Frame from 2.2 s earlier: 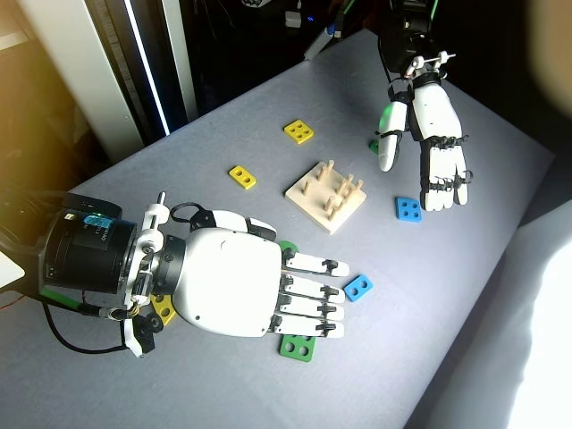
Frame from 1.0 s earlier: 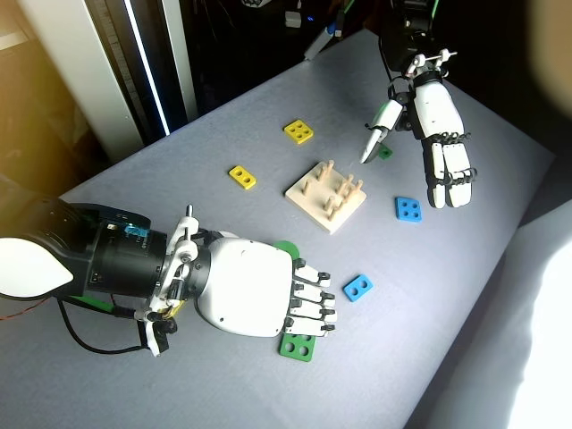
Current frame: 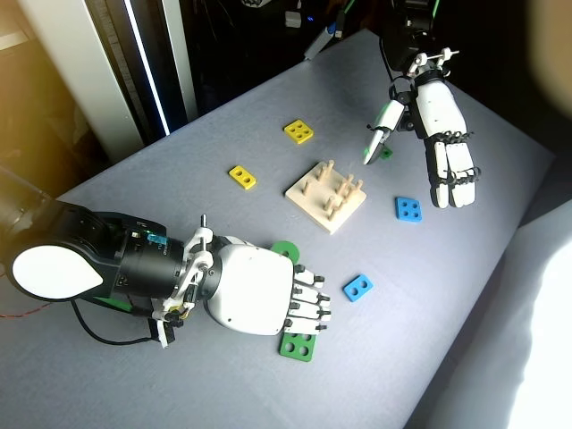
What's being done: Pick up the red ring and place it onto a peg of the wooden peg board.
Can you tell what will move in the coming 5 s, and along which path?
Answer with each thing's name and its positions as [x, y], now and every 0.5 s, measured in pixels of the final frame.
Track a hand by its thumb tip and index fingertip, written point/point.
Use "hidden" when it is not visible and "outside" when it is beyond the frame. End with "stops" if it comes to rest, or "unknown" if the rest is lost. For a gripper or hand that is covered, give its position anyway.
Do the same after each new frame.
left robot hand: [268, 256]/[311, 277] [271, 257]/[312, 278] [271, 257]/[310, 278] [271, 257]/[309, 277] [271, 255]/[309, 275] [271, 253]/[309, 273] [271, 250]/[308, 271] [272, 247]/[310, 267] [272, 244]/[311, 264] stops

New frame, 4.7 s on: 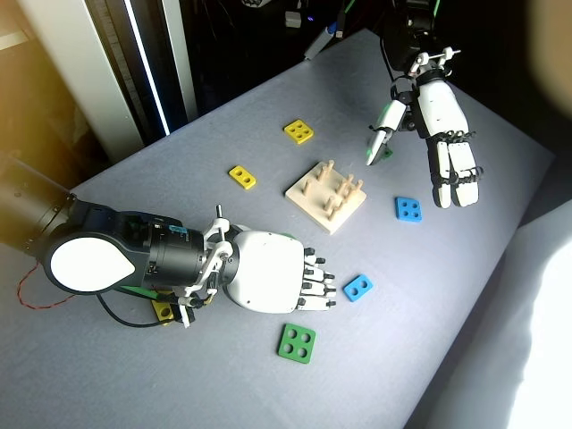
robot's right hand: [296, 255] [294, 257] [289, 269] [292, 266] [295, 261] stops

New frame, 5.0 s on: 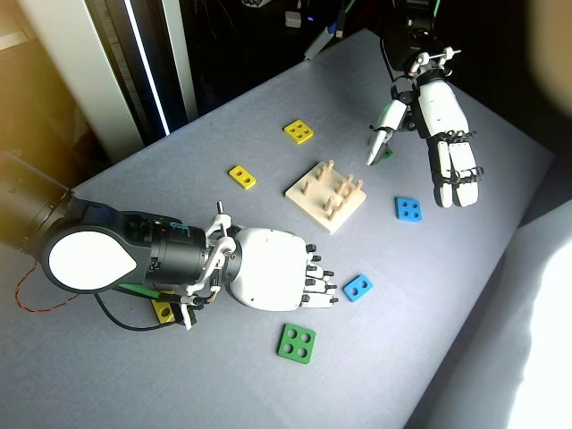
left robot hand: [273, 243]/[306, 256] [273, 242]/[304, 254] [271, 240]/[301, 249] [270, 239]/[299, 247] [270, 237]/[300, 244] [271, 233]/[300, 239] [271, 231]/[301, 236] [271, 230]/[301, 234] [272, 229]/[302, 233] [274, 228]/[304, 233] [277, 226]/[307, 230]

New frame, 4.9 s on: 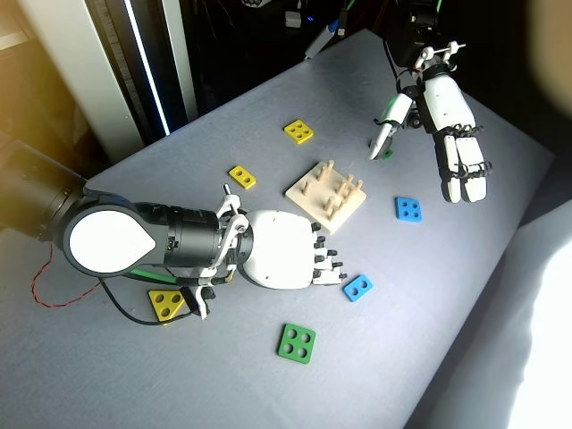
left robot hand: [277, 226]/[307, 231] [278, 225]/[307, 230] [278, 225]/[307, 228] [279, 219]/[309, 222] [282, 202]/[311, 204] [286, 187]/[315, 187] [291, 172]/[320, 170] [296, 160]/[325, 156] [299, 157]/[329, 153] stops

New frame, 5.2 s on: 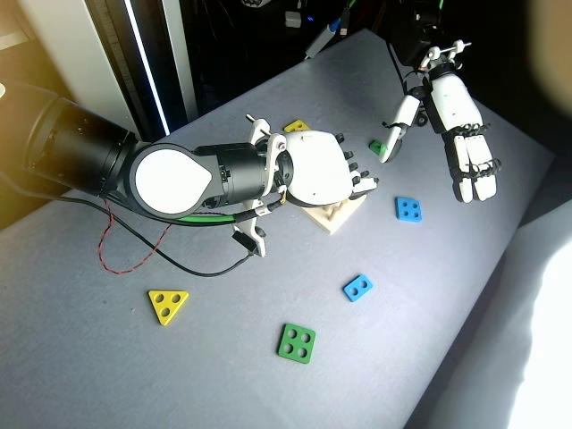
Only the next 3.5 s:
left robot hand: [299, 158]/[328, 154] [297, 163]/[327, 159] [299, 168]/[328, 164] [298, 175]/[327, 171] [295, 177]/[324, 173] [292, 176]/[330, 167] [289, 179]/[340, 181] [286, 190]/[358, 221]

